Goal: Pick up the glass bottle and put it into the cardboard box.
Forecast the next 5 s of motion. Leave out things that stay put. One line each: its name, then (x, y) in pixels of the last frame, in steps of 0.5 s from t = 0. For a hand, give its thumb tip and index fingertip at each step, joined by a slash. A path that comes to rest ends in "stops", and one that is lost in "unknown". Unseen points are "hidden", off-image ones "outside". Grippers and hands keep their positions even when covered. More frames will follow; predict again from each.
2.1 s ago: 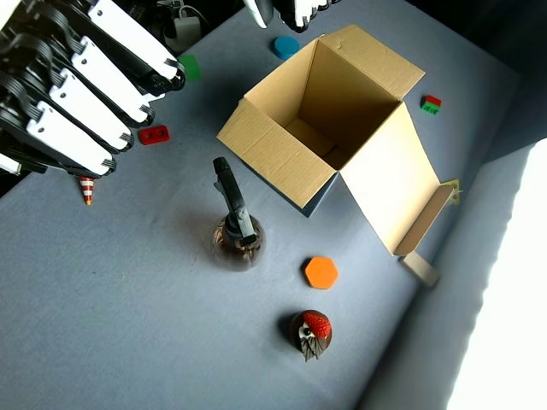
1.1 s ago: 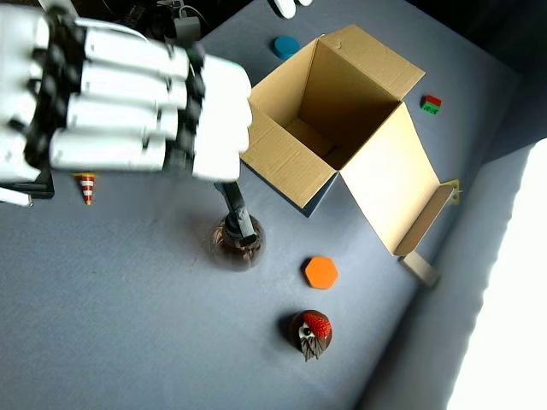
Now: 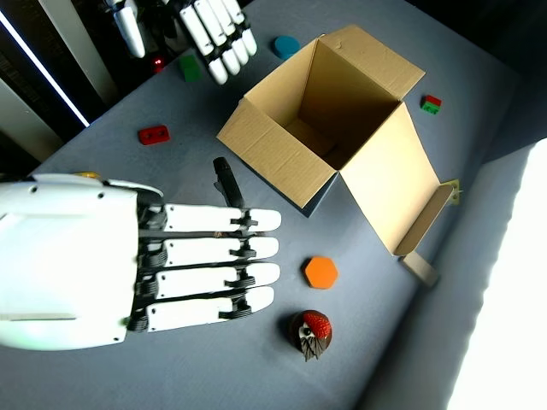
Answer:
glass spray bottle with black nozzle: (237, 227) (237, 227) (237, 227) (237, 227) (237, 227) (237, 227) (237, 227) (235, 227) (232, 230) (228, 244) (226, 223)
left robot hand: (184, 214)/(280, 220) (195, 215)/(292, 221) (206, 216)/(303, 222) (215, 217)/(312, 223) (214, 218)/(311, 224) (214, 219)/(309, 225) (219, 219)/(312, 226) (222, 222)/(304, 229) (219, 225)/(282, 232) (203, 241)/(265, 256) (188, 223)/(269, 246)
right robot hand: (139, 56)/(222, 82) (151, 71)/(226, 89) (162, 87)/(230, 95) (172, 100)/(233, 100) (175, 99)/(237, 99) (179, 98)/(240, 97) (179, 99)/(240, 99) (179, 99)/(240, 99) (182, 99)/(242, 99) (186, 99)/(245, 97) (188, 99)/(246, 95)

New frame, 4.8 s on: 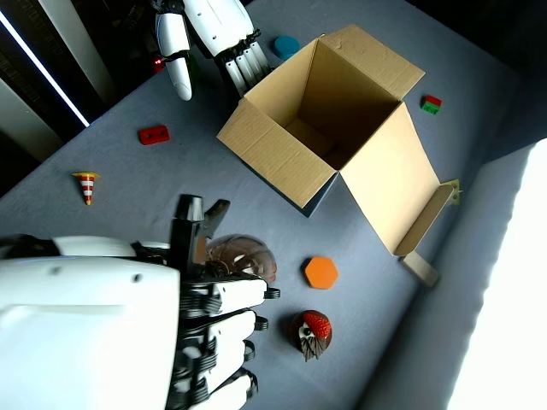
glass spray bottle with black nozzle: (224, 260) (229, 168) (244, 121) (309, 90) (315, 90) (321, 90) (325, 95) (323, 106) stops
left robot hand: (186, 261)/(261, 289) (190, 167)/(280, 182) (203, 98)/(291, 115) (282, 38)/(344, 26) (294, 51)/(351, 34) (305, 63)/(358, 43) (313, 77)/(360, 54) (308, 92)/(351, 72) (305, 95)/(362, 72) (294, 83)/(365, 57) (278, 64)/(359, 38)
right robot hand: (186, 99)/(245, 97) (190, 98)/(248, 92) (192, 96)/(251, 89) outside outside outside (185, 95)/(247, 90) (184, 95)/(246, 90) (184, 94)/(246, 90) (178, 87)/(244, 86) (169, 74)/(239, 79)

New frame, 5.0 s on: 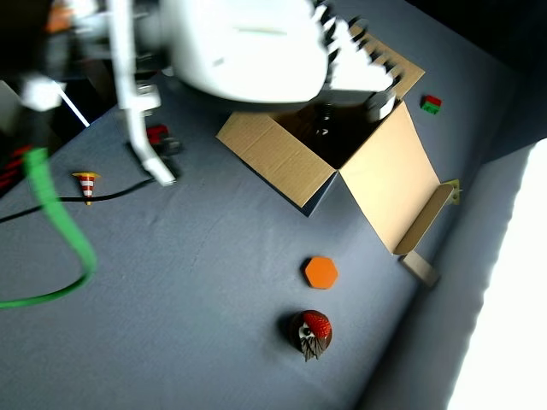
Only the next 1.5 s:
left robot hand: (278, 64)/(359, 38) (217, 60)/(289, 52) (158, 87)/(224, 103) (141, 128)/(182, 156)
right robot hand: (169, 74)/(239, 79) (155, 47)/(229, 70) (140, 29)/(211, 53) (134, 27)/(175, 31)

